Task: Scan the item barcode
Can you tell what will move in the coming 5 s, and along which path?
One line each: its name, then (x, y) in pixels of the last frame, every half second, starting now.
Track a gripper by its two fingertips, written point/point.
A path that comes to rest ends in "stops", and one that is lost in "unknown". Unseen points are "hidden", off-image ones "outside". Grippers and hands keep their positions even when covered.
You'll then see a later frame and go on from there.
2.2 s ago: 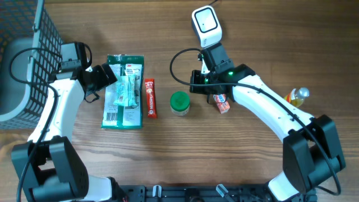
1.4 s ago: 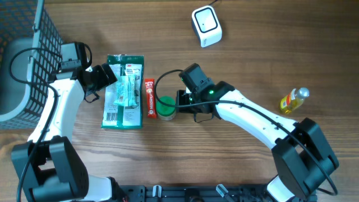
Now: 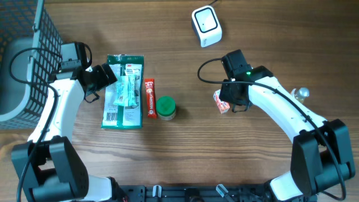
small red tissue pack: (222, 102) (220, 103) (215, 104) (210, 107) (210, 107) (210, 107) (210, 107) (209, 108) (208, 107) (201, 101) (193, 93)
robot's right gripper: (231, 97)/(232, 98) (224, 99)/(225, 100) (223, 100)/(224, 100) (220, 97)/(225, 98) (216, 102)/(220, 101) (213, 106)/(219, 104) (210, 106)/(217, 105) (211, 109)/(215, 108) (213, 108)/(213, 108) (200, 93)/(200, 93) (198, 94)/(198, 95)

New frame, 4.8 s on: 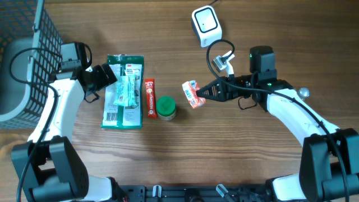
small red tissue pack: (194, 94) (192, 91) (218, 102) (253, 29) hidden (213, 7) (213, 13) (212, 16) hidden hidden (250, 106)
robot's right gripper: (198, 94)/(198, 94) (197, 91)/(197, 91) (224, 102)/(224, 102) (260, 27)/(261, 27) (230, 14)/(231, 14) (219, 18)/(219, 17) (215, 15)/(215, 15) (212, 17)/(213, 17) (212, 21)/(213, 21) (230, 26)/(231, 25) (254, 86)/(256, 86)

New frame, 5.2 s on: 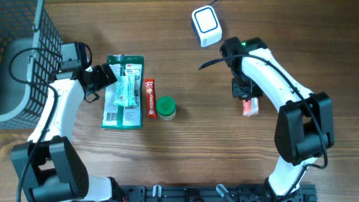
small red tissue pack: (250, 106) (253, 109) (256, 112) (256, 112) (257, 112) (261, 113) (276, 114) (279, 114) stops
robot's right gripper: (251, 99)/(258, 98) (230, 96)/(233, 97) (230, 99)/(230, 99) (231, 100)/(232, 100) (239, 113)/(239, 113) (250, 113)/(250, 113) (269, 118)/(269, 118) (237, 94)/(238, 94) (165, 86)/(181, 83) (156, 83)/(184, 79) (152, 96)/(177, 92)

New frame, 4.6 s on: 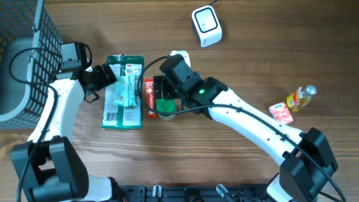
green-lidded jar: (166, 108) (166, 108) (166, 108) (166, 109) (166, 110) (173, 108) (192, 105) (197, 105) (198, 106) (197, 105) (194, 101)
robot's right gripper: (156, 83)/(183, 80) (151, 98)/(177, 93) (150, 99)/(176, 94) (149, 99)/(174, 93) (152, 112)/(174, 108) (164, 107)/(182, 104) (186, 98)/(206, 97) (186, 96)/(207, 94) (186, 100)/(208, 99) (187, 105)/(206, 107) (182, 98)/(204, 95)

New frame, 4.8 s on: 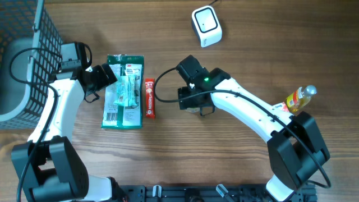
green-lidded jar: (194, 101) (194, 101) (194, 102) (195, 102) (195, 102) (195, 102) (195, 102) (198, 103) (201, 103) (199, 102) (189, 88)
robot's right gripper: (183, 101)/(202, 98) (182, 100)/(206, 98) (185, 103)/(207, 101) (186, 103)/(208, 101) (186, 105)/(207, 103) (187, 106)/(207, 104) (187, 105)/(205, 103) (189, 103)/(205, 100) (191, 102)/(211, 102) (193, 104)/(211, 104) (176, 85)/(190, 94)

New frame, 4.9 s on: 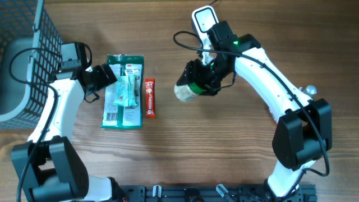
green-lidded jar: (188, 91) (195, 69) (203, 47) hidden hidden hidden hidden hidden (239, 90) (244, 96) (245, 97)
robot's right gripper: (178, 84)/(193, 93) (174, 83)/(187, 96) (197, 48)/(215, 52) (190, 15)/(208, 16) outside/(208, 1) outside/(212, 2) (194, 3)/(210, 5) (202, 2)/(219, 4) (228, 78)/(247, 80) (234, 96)/(255, 97) (230, 66)/(252, 67)

